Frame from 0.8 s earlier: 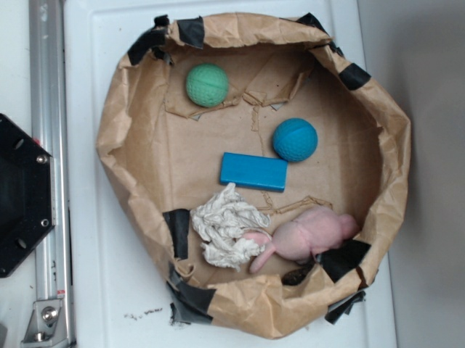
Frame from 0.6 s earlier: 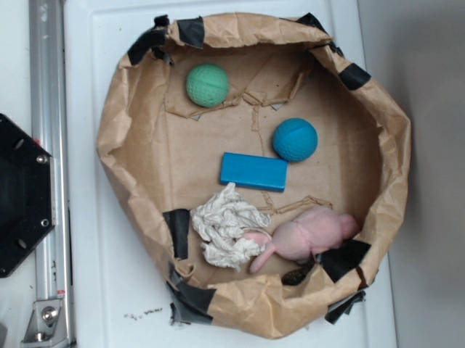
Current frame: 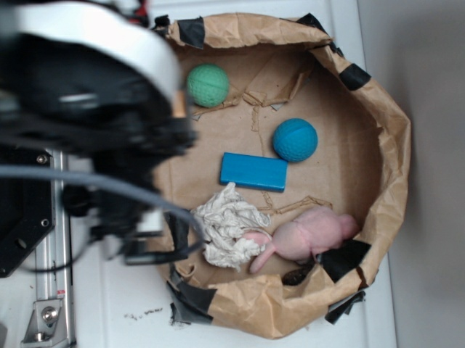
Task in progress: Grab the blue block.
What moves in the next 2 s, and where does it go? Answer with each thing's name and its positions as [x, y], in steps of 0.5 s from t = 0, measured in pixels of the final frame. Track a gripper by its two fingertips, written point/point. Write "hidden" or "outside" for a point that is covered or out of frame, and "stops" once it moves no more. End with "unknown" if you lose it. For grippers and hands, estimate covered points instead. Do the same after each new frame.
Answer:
crumpled white paper: [228, 227] [227, 227] [224, 229] [221, 230] [219, 231]
black robot gripper: [131, 204]/[142, 130] [249, 196]/[260, 127] [250, 199]/[261, 132] [251, 203]/[262, 138] [251, 204]/[263, 141]

